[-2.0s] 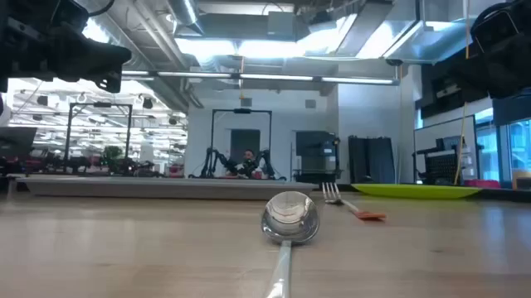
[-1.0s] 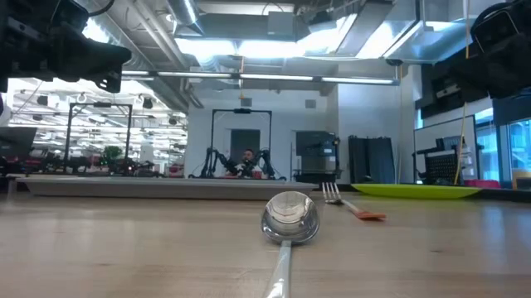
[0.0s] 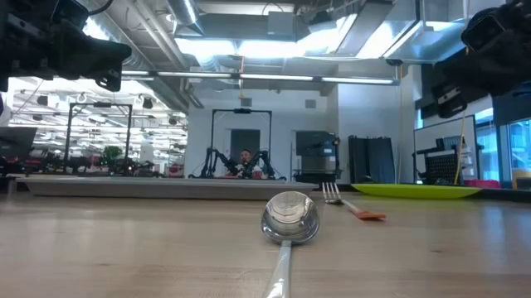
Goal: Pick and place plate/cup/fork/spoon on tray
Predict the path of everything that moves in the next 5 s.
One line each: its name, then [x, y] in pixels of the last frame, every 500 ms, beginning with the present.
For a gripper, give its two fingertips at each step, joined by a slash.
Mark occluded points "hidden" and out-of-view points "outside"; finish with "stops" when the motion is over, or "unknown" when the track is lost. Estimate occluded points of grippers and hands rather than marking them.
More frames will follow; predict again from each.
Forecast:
lime green plate: [416, 191] [416, 191] [416, 191] [416, 191] [416, 191] [416, 191] [417, 190] [418, 188] [407, 182] [366, 155] [291, 127]
robot's right gripper: [445, 67]/[440, 71] [425, 90]/[425, 91] [402, 120]/[403, 121] [387, 158]/[389, 155] [384, 189]/[386, 184] [382, 189]/[384, 183] [392, 194]/[394, 188] [391, 189]/[391, 189] [387, 179]/[387, 178] [356, 139]/[356, 139] [291, 103]/[291, 103]

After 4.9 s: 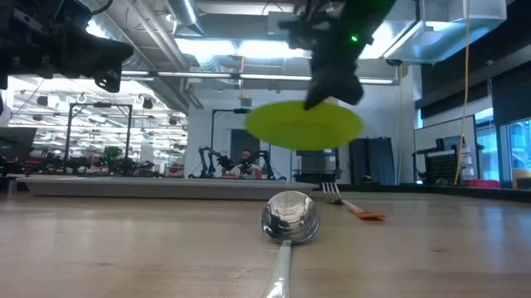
lime green plate: [304, 125] [240, 135] [185, 173] [187, 177] stops
robot's left gripper: [130, 50]/[130, 50] [130, 38]/[130, 38] [130, 35]/[130, 35] [130, 32]/[130, 32] [130, 32]/[130, 32] [130, 32]/[130, 32] [105, 14]/[105, 14] outside [98, 15]/[98, 15] [88, 34]/[88, 34] [25, 51]/[25, 51]
robot's right gripper: [304, 108]/[304, 108] [253, 124]/[253, 123] [207, 169]/[207, 168] [213, 181]/[212, 180] [207, 181]/[206, 176] [210, 175]/[209, 170] [208, 102]/[208, 99] [241, 37]/[240, 38] [263, 30]/[260, 31] outside outside

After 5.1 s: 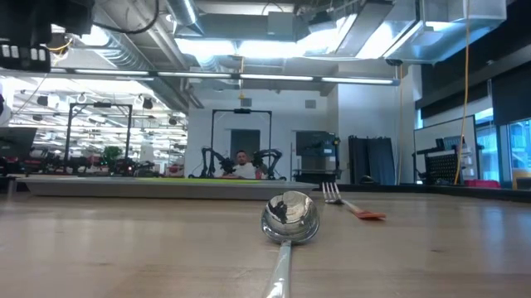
robot's left gripper: [24, 44]/[24, 44] outside [2, 39]/[2, 39] [35, 59]/[35, 57] [39, 64]/[32, 55] outside outside outside outside outside outside

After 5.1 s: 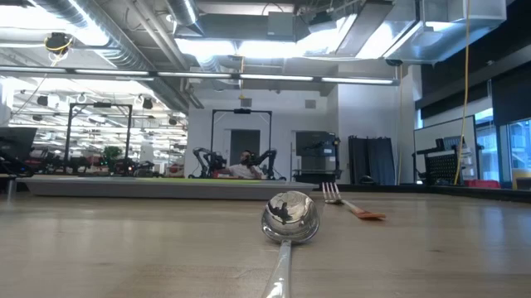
textured translucent cup: hidden hidden hidden hidden [120, 48] [145, 75] [154, 105] [143, 138] [138, 147] [135, 147] [134, 155]
robot's left gripper: outside outside outside outside [120, 47]/[120, 47] [137, 67]/[137, 67] [143, 88]/[144, 88] [131, 127]/[131, 127] [123, 129]/[123, 129] [121, 129]/[121, 129] [118, 143]/[118, 143]

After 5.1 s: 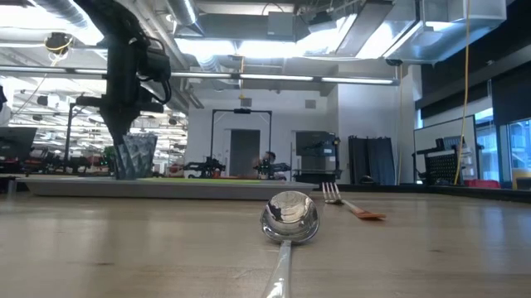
robot's left gripper: [118, 143]/[118, 143] [115, 143]/[118, 144] [116, 133]/[119, 134] [125, 104]/[128, 104] [128, 77]/[131, 76] [128, 73]/[130, 71] [125, 64]/[127, 62] [124, 62]/[126, 60] [124, 62]/[126, 60] [130, 58]/[132, 56] [130, 58]/[132, 56]
robot's right gripper: outside outside outside outside outside [325, 45]/[328, 47] [321, 108]/[325, 109] [325, 141]/[326, 141] [350, 158]/[355, 159] [341, 166]/[343, 166] [337, 164]/[345, 166]

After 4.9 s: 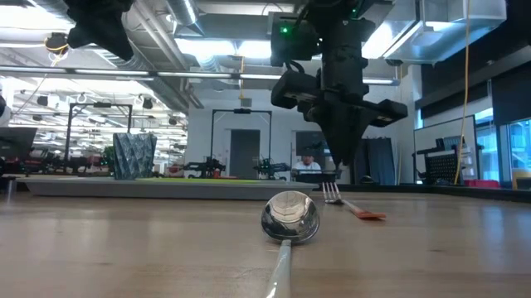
fork with orange handle: [350, 204] [350, 204] [350, 204] [350, 204] [350, 204] [353, 203] [358, 203] [341, 188] [310, 165] [287, 159] [292, 180]
robot's left gripper: [130, 58]/[132, 56] [125, 50]/[125, 46] [129, 44]/[128, 41] stops
robot's right gripper: [337, 164]/[345, 165] [335, 167]/[343, 168] [333, 189]/[342, 190] [331, 189]/[340, 190] [336, 197]/[344, 198] [337, 210]/[343, 210] [341, 204]/[342, 204] [340, 192]/[341, 192] [298, 151]/[299, 151] [278, 163]/[279, 163] [280, 181]/[281, 181]

